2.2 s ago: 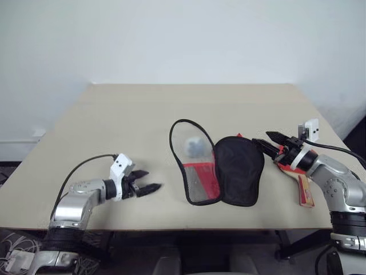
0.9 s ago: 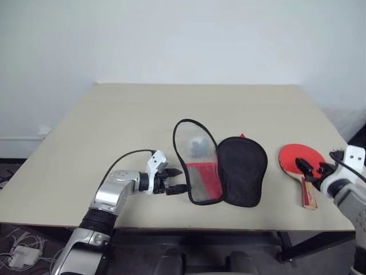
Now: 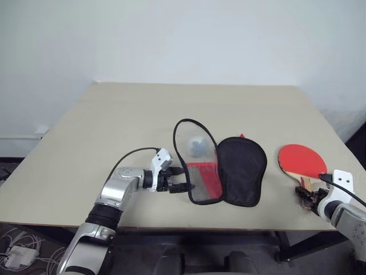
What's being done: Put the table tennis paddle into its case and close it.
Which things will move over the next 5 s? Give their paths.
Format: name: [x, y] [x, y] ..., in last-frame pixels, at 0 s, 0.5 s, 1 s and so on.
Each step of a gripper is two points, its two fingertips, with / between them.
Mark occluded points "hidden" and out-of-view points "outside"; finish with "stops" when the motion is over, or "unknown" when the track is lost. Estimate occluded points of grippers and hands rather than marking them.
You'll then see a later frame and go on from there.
red table tennis paddle: [301, 169] [286, 155] [266, 145] [246, 160] [241, 160] [250, 160] [250, 162] stops
red and black paddle case: [220, 166] [220, 166] [220, 166] [220, 166] [221, 165] [226, 164] [226, 164] [227, 164] [234, 165] [245, 168] [251, 169]
left gripper: [194, 186]/[187, 171] [195, 186]/[187, 170] [195, 185]/[188, 169] [195, 185]/[187, 169] [194, 185]/[187, 169] [194, 185]/[186, 170] [198, 183]/[190, 168] [204, 181]/[194, 166] [218, 178]/[209, 166] [232, 172]/[221, 167] [240, 165]/[234, 166]
right gripper: [296, 188]/[312, 188] [282, 176]/[292, 176] [263, 168]/[272, 167] [245, 182]/[254, 180] [241, 184]/[250, 183] [250, 184]/[259, 182] [254, 168]/[264, 166] [259, 148]/[270, 147] [274, 130]/[283, 131] [289, 122]/[295, 124] [294, 122]/[300, 125]

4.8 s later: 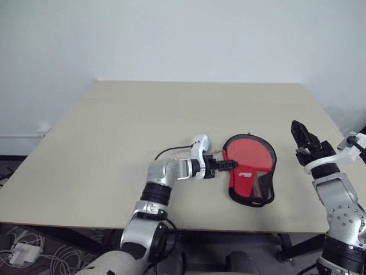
red table tennis paddle: [250, 164] [253, 164] [255, 164] [254, 167] [250, 179] [246, 188] stops
red and black paddle case: [250, 169] [253, 169] [255, 169] [255, 173] [250, 187] [246, 198] stops
blue and white plush zipper charm: [201, 146] [202, 146] [203, 146] [204, 146] [208, 150] [212, 153] [212, 153] [212, 153] [212, 153] [212, 153] [211, 150]
left gripper: [238, 164]/[232, 164] [242, 168]/[236, 168] [246, 172]/[241, 172] [246, 181]/[242, 180] [240, 197]/[236, 196] [238, 206]/[230, 208] [212, 190]/[202, 175] [233, 187]/[225, 173] [246, 193]/[239, 180] stops
right gripper: [293, 120]/[298, 123] [295, 124]/[303, 130] [297, 127]/[308, 137] [299, 129]/[312, 143] [295, 131]/[310, 143] [290, 132]/[307, 144] [283, 128]/[298, 137] [263, 126]/[279, 130] [239, 129]/[254, 129] [211, 144]/[223, 140] [209, 149]/[216, 145]

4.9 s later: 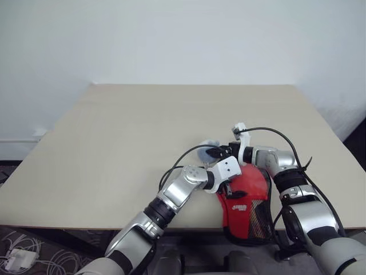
red table tennis paddle: [246, 188] [246, 188] [251, 191] [255, 193] [257, 195] [258, 196] [259, 197] [257, 197] [248, 196] [240, 196] [231, 186]
red and black paddle case: [245, 199] [245, 199] [249, 200] [254, 202] [256, 204] [257, 205] [257, 206] [255, 206] [246, 204] [237, 203] [226, 190]
blue and white plush zipper charm: [209, 151] [219, 143] [264, 149] [302, 170] [307, 201] [302, 225] [295, 252] [274, 245] [250, 223] [237, 208] [229, 180]
left gripper: [248, 194]/[241, 180] [248, 194]/[241, 180] [252, 195]/[245, 181] [256, 197]/[249, 183] [258, 199]/[250, 184] [258, 200]/[251, 185] [259, 201]/[252, 186] [259, 200]/[250, 184] [256, 190]/[244, 175] [228, 157]/[214, 149] [212, 149]/[201, 144]
right gripper: [206, 151]/[214, 147] [220, 139]/[224, 138] [267, 146]/[269, 144] [306, 167]/[308, 165] [308, 200]/[313, 197] [303, 228]/[307, 223] [303, 262]/[308, 250] [283, 256]/[289, 244] [254, 226]/[260, 217] [239, 206]/[245, 200] [231, 178]/[237, 174]

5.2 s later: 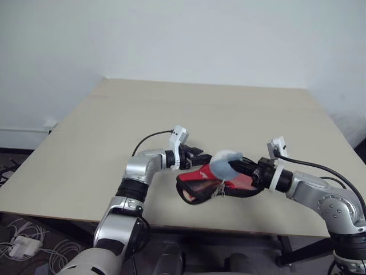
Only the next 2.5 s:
blue and white plush zipper charm: [225, 164] [228, 167] [232, 176] [235, 185] [238, 181] [239, 180]
left gripper: [213, 158]/[204, 151] [210, 155]/[200, 149] [207, 153]/[196, 147] [204, 151]/[192, 146] [193, 161]/[182, 153] [177, 172]/[168, 163]
right gripper: [228, 163]/[234, 159] [230, 163]/[238, 159] [233, 170]/[242, 163] [236, 176]/[247, 167] [245, 158]/[255, 152] [252, 143]/[258, 139]

